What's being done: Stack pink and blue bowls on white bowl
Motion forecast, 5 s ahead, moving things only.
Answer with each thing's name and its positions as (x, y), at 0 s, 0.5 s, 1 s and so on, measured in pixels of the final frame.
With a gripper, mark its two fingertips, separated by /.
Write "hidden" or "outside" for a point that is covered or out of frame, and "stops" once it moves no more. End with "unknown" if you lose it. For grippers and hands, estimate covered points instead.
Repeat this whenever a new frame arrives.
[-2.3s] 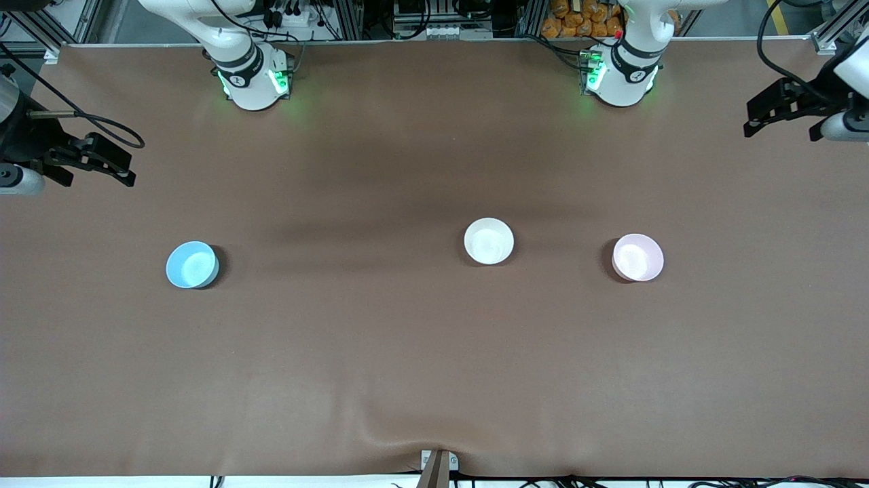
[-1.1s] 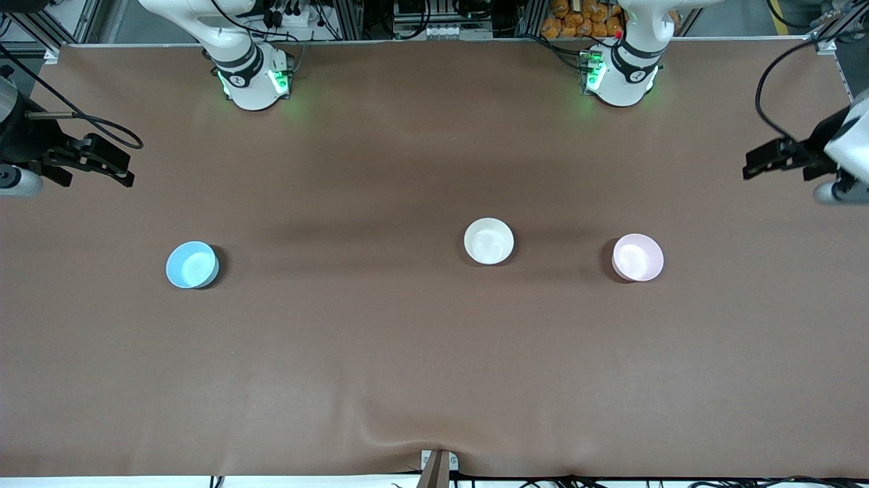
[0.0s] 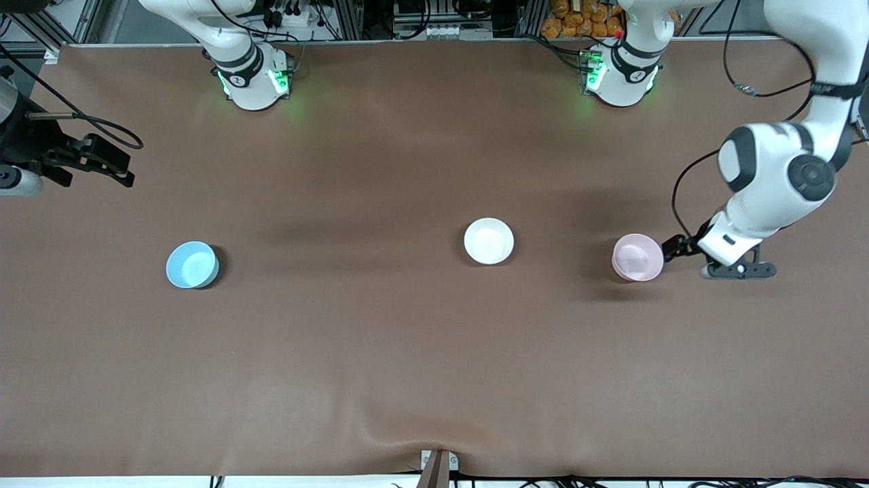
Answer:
pink bowl: (637, 258) (637, 258) (637, 258) (637, 257) (639, 255) (641, 254) (629, 244) (586, 248) (551, 254) (518, 260) (492, 261)
robot's left gripper: (668, 260)/(706, 259) (655, 268)/(686, 268) (652, 259)/(672, 259) (656, 257)/(663, 257) (659, 257)/(660, 257) (663, 257)/(664, 257) (656, 248)/(657, 249) (615, 251)/(616, 251) (561, 259)/(562, 259) (539, 262)/(540, 262) (514, 261)/(515, 261)

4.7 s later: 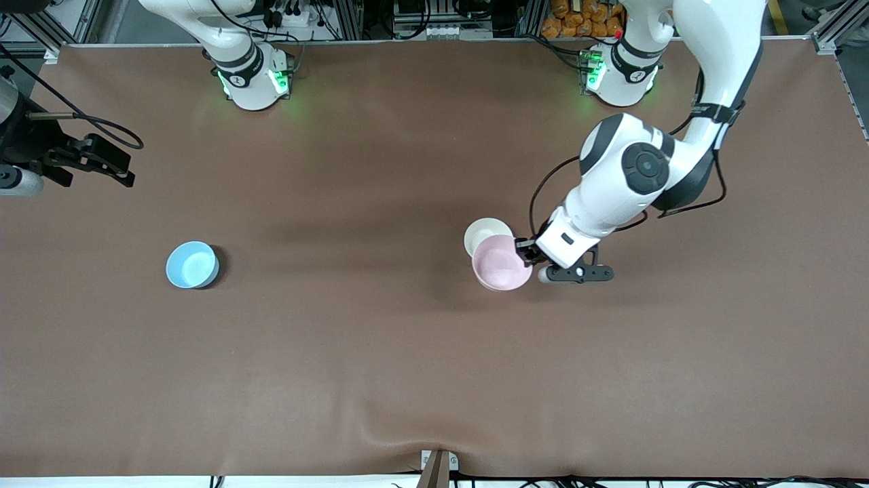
pink bowl: (502, 263) (485, 258) (488, 252) (494, 235) (491, 230) (486, 228) (487, 235) stops
robot's left gripper: (526, 263)/(527, 263) (508, 260)/(509, 260) (510, 250)/(511, 250) (516, 235)/(517, 235) (514, 231)/(515, 231) (507, 229)/(508, 229) (507, 229)/(509, 229) (521, 232)/(551, 231) (610, 235)/(655, 225) (692, 195)/(744, 184) (736, 195)/(790, 187)
robot's right gripper: (73, 181)/(130, 182) (73, 181)/(130, 182) (73, 181)/(130, 182) (73, 181)/(130, 182) (73, 181)/(130, 182) (73, 181)/(130, 181) (73, 181)/(130, 181) (73, 181)/(130, 181) (74, 184)/(130, 185) (77, 212)/(127, 217) (93, 244)/(135, 243)

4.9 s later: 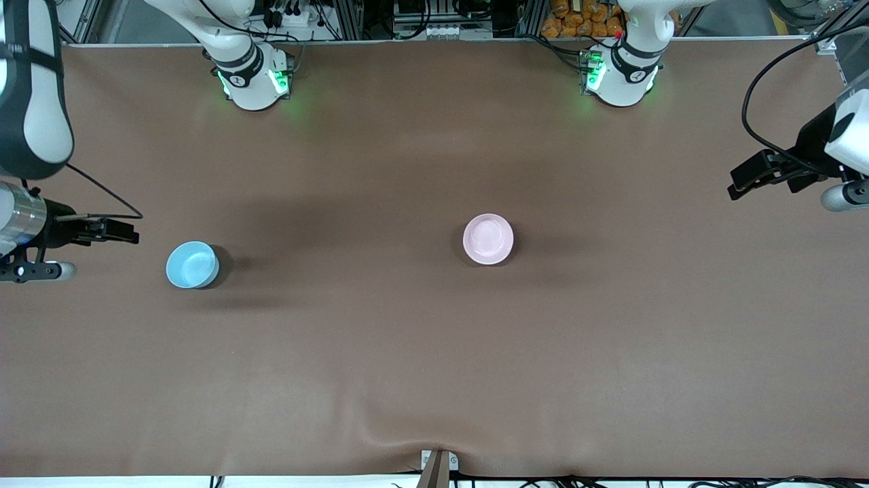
blue bowl: (193, 264) (193, 264) (193, 264) (193, 264) (192, 266) (206, 268) (259, 275) (352, 271) (442, 257) (478, 241) (482, 240)
robot's left gripper: (733, 195)/(787, 188) (738, 190)/(793, 183) (736, 190)/(791, 183) (737, 190)/(792, 183) (751, 188)/(806, 182) stops
robot's right gripper: (91, 240)/(135, 238) (129, 255)/(163, 253) (145, 261)/(165, 258) (157, 267)/(171, 266) (167, 269)/(167, 269) (178, 267)/(179, 267) (236, 270)/(236, 270) (330, 258)/(330, 258) (424, 238)/(424, 238) (461, 222)/(461, 222) (471, 222)/(471, 222)

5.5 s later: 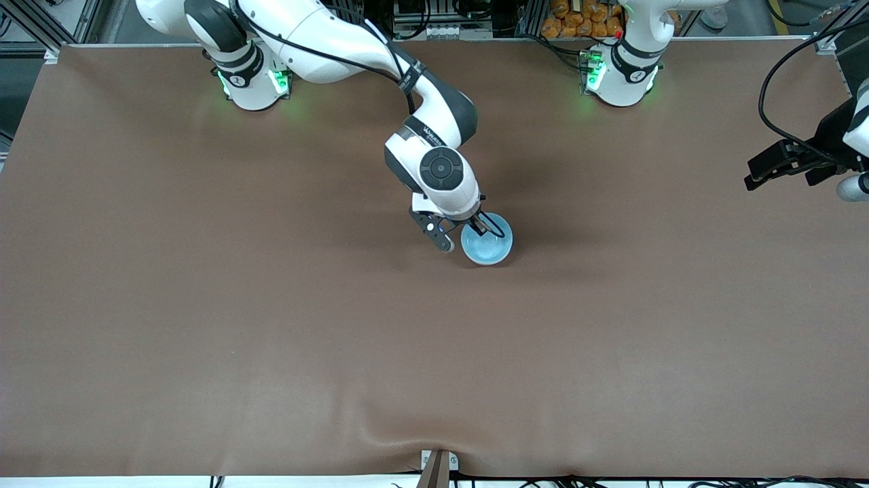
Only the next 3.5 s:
robot's left gripper: (750, 186)/(805, 181) (749, 186)/(805, 181) (747, 186)/(802, 181) (744, 187)/(799, 181) (730, 190)/(784, 186) (732, 186)/(786, 182) (735, 184)/(789, 180) (737, 181)/(792, 177)
robot's right gripper: (470, 220)/(471, 221) (465, 224)/(469, 229) (449, 216)/(471, 241) (386, 244)/(413, 276) (266, 263)/(304, 289) (137, 255)/(177, 274) (96, 203)/(148, 217) (55, 185)/(111, 193)

